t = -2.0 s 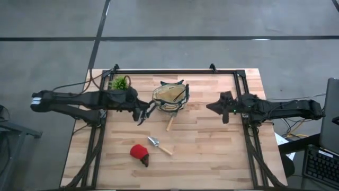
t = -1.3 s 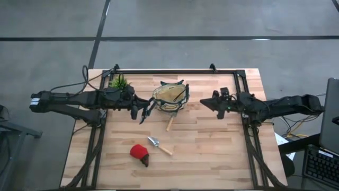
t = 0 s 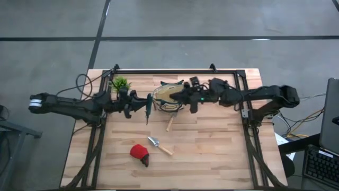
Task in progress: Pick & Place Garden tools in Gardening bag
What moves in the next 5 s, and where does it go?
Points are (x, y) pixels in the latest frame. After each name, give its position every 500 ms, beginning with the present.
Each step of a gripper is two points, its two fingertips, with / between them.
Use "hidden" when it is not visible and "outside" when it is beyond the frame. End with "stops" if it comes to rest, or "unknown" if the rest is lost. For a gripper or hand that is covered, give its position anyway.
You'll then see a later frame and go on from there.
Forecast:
green-handled pruning shears: (149, 107) (148, 102) (148, 98) (147, 96) (148, 95) (151, 95) (152, 95) (152, 96) (152, 97) (152, 102) (152, 104)
robot's left gripper: (148, 99)/(148, 100) (146, 93)/(146, 94) (145, 91)/(146, 92) (144, 88)/(144, 89) (145, 87)/(145, 87) (149, 87)/(149, 88) (149, 87)/(150, 88) (150, 88)/(150, 89) (149, 89)/(150, 90) (142, 92)/(143, 93) (146, 100)/(146, 102)
robot's right gripper: (170, 96)/(170, 96) (153, 103)/(153, 103) (151, 97)/(151, 96) (150, 96)/(152, 92) (151, 92)/(153, 89) (152, 91)/(154, 88) (152, 90)/(154, 88) (153, 91)/(153, 90) (152, 92)/(153, 91) (152, 97)/(153, 97) (152, 100)/(152, 99)

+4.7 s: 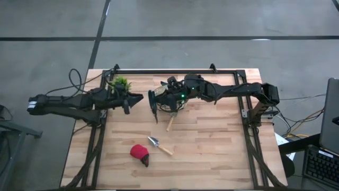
green-handled pruning shears: (153, 103) (152, 105) (152, 106) (152, 106) (153, 107) (153, 108) (146, 98) (140, 90) (147, 94) (148, 90) (149, 89)
robot's left gripper: (142, 95)/(143, 96) (148, 100)/(149, 103) (152, 99)/(153, 104) (154, 101)/(154, 103) (153, 101)/(153, 101) (142, 89)/(142, 90) (138, 84)/(138, 84) (134, 78)/(135, 79) (138, 81)/(139, 81) (145, 82)/(145, 82) (147, 81)/(147, 81)
robot's right gripper: (152, 100)/(152, 100) (152, 101)/(152, 100) (152, 100)/(152, 100) (152, 101)/(152, 101) (152, 101)/(152, 101) (153, 104)/(153, 104) (153, 103)/(152, 101) (154, 107)/(154, 104) stops

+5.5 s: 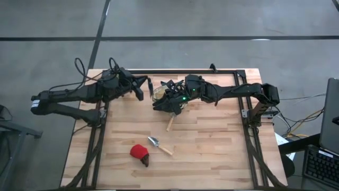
green-handled pruning shears: (150, 88) (153, 87) (153, 88) (154, 89) (154, 90) (157, 91) (159, 92) (157, 93) stops
robot's left gripper: (146, 75)/(146, 76) (149, 77)/(150, 77) (150, 79)/(150, 80) (150, 77)/(151, 77) (154, 80)/(154, 80) (155, 78)/(155, 79) (160, 80)/(160, 80) (157, 82)/(157, 82) (146, 83)/(146, 83) (149, 82)/(149, 82) (149, 81)/(149, 81)

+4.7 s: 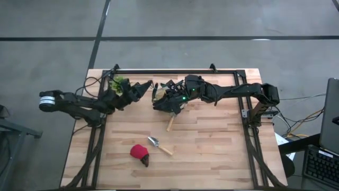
green-handled pruning shears: (155, 92) (155, 92) (155, 92) (154, 93) (152, 94) (151, 95) (153, 98) stops
robot's left gripper: (150, 81)/(150, 82) (151, 82)/(151, 82) (152, 81)/(152, 81) (147, 84)/(147, 84) (138, 85)/(138, 85) (146, 87)/(146, 87) (153, 91)/(153, 91) (155, 94)/(155, 94) (153, 94)/(153, 95) (151, 112)/(149, 113) (150, 120)/(149, 121)
robot's right gripper: (154, 108)/(153, 105) (154, 108)/(153, 105) (154, 107)/(153, 104) (154, 107)/(153, 104) (154, 106)/(153, 102) (154, 104)/(153, 100) (154, 104)/(153, 100) (154, 104)/(153, 100) (155, 106)/(155, 102) (166, 116)/(168, 112) (176, 126)/(178, 121)

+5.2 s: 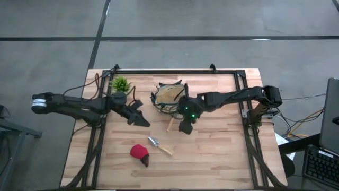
wooden-handled trowel: (159, 145) (159, 145) (159, 145) (159, 145) (159, 145) (159, 145) (159, 146) (160, 147) (159, 146) (163, 140) (163, 129)
robot's left gripper: (150, 124)/(149, 125) (157, 129)/(156, 135) (163, 141)/(162, 146) (146, 142)/(149, 144) (150, 146)/(154, 146) (148, 143)/(151, 142) (149, 140)/(152, 139) (154, 143)/(157, 142) (156, 141)/(157, 140) (161, 135)/(161, 135) (161, 125)/(161, 125)
robot's right gripper: (179, 131)/(181, 125) (187, 136)/(190, 131) (192, 148)/(194, 142) (189, 151)/(191, 145) (189, 151)/(190, 145) (186, 150)/(187, 144) (185, 148)/(187, 142) (184, 147)/(186, 141) (184, 147)/(186, 141) (179, 146)/(181, 140) (167, 135)/(168, 128)

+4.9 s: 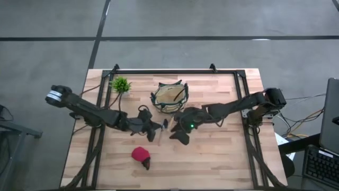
wooden-handled trowel: (163, 130) (161, 126) (161, 121) (161, 119) (167, 112) (169, 106) (170, 102) (169, 101) (169, 102) (169, 101) hidden
robot's left gripper: (161, 126)/(161, 126) (159, 120)/(159, 120) (159, 115)/(159, 115) (159, 112)/(159, 113) (157, 111)/(157, 112) (155, 110)/(155, 111) stops
robot's right gripper: (170, 139)/(171, 133) (165, 121)/(166, 113) (162, 115)/(163, 110) (162, 111)/(162, 111) (167, 108)/(167, 108) (169, 97)/(169, 97) (171, 92)/(171, 92) (170, 95)/(170, 95) (169, 98)/(169, 98) (169, 94)/(169, 94) (168, 99)/(168, 99)

